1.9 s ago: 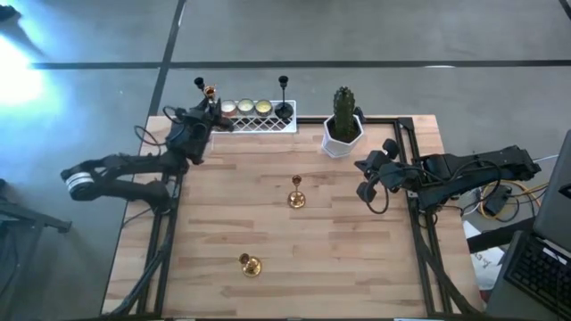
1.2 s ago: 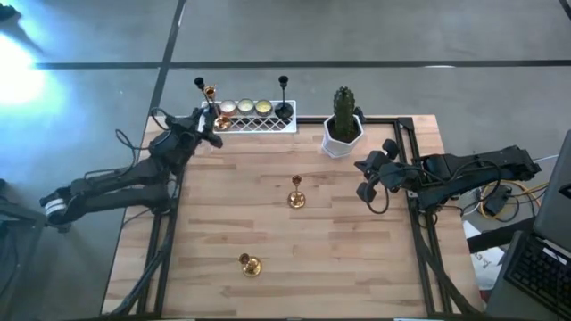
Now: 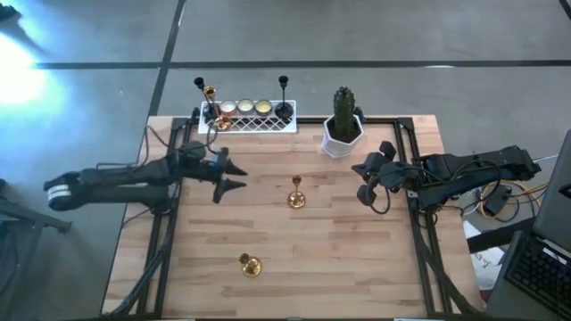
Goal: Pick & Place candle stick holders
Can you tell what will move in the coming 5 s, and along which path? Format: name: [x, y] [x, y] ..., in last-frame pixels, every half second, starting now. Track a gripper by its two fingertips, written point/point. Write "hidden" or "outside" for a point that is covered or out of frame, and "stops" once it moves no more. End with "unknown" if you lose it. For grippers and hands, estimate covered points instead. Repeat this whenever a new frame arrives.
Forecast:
gold candlestick holder: [296, 194] [296, 194] [296, 194] [296, 194] [296, 194] [296, 194] [299, 186] [295, 154] [284, 126] [278, 112] [275, 108]
robot's left gripper: [247, 175]/[246, 184] [259, 184]/[257, 194] [275, 192]/[272, 200] [291, 188]/[290, 196] [298, 183]/[297, 192] [302, 183]/[301, 190] [304, 183]/[304, 184] [301, 150]/[301, 151] [287, 116]/[287, 116] [278, 100]/[278, 101] [275, 98]/[275, 98]

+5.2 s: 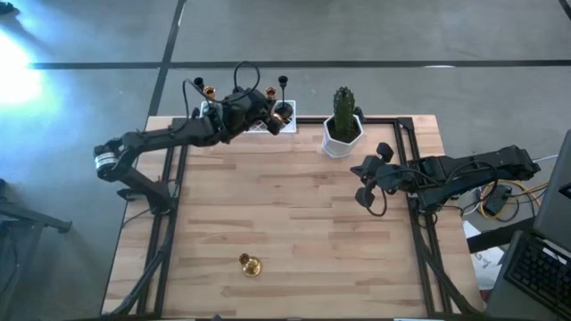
robot's left gripper: [274, 98]/[275, 99] [273, 99]/[273, 100] [272, 99]/[274, 100] [268, 96]/[276, 102] [266, 96]/[276, 104] [257, 99]/[268, 108] [238, 126]/[245, 137] [239, 198]/[232, 211] [228, 234]/[219, 245] [235, 245]/[223, 256] [246, 254]/[235, 265]

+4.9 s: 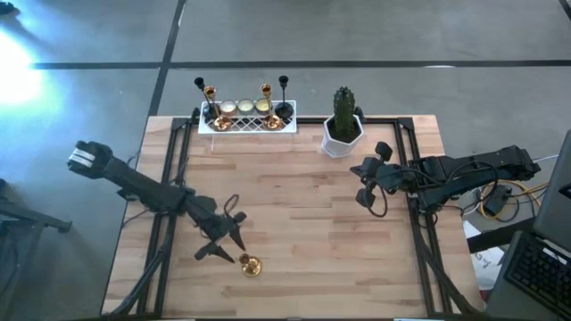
gold candlestick holder: [250, 265] [250, 264] [258, 254] [264, 204] [256, 139] [250, 118] [245, 110] stops
robot's left gripper: [244, 251]/[234, 262] [252, 262]/[242, 273] [256, 259]/[256, 259] [272, 197]/[273, 198] [256, 130]/[256, 131] [251, 109]/[251, 110] [245, 102]/[245, 103] stops

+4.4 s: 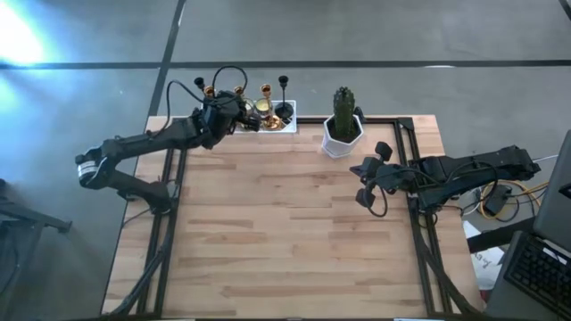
robot's left gripper: [244, 101]/[245, 101] [245, 102]/[245, 102] [243, 102]/[246, 103] [242, 101]/[248, 103] [243, 102]/[252, 106] [240, 104]/[249, 107] [239, 105]/[247, 109] [242, 116]/[250, 121] [249, 152]/[251, 156] [255, 193]/[254, 195] [244, 195]/[244, 197]

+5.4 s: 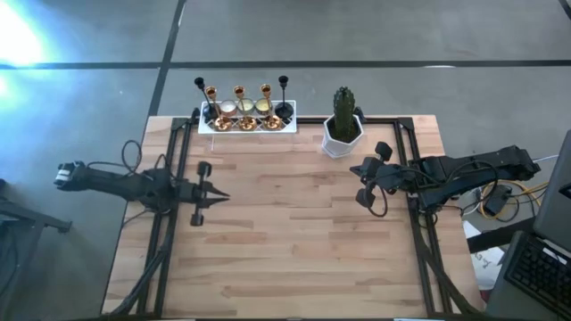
robot's right gripper: [350, 169]/[350, 169] [350, 169]/[350, 169] [350, 169]/[350, 169] [350, 169]/[350, 169] [350, 169]/[350, 169] [350, 169]/[350, 169] [350, 169]/[350, 169] [350, 175]/[350, 175] [364, 183]/[364, 183] [362, 193]/[362, 193] [361, 194]/[361, 194]

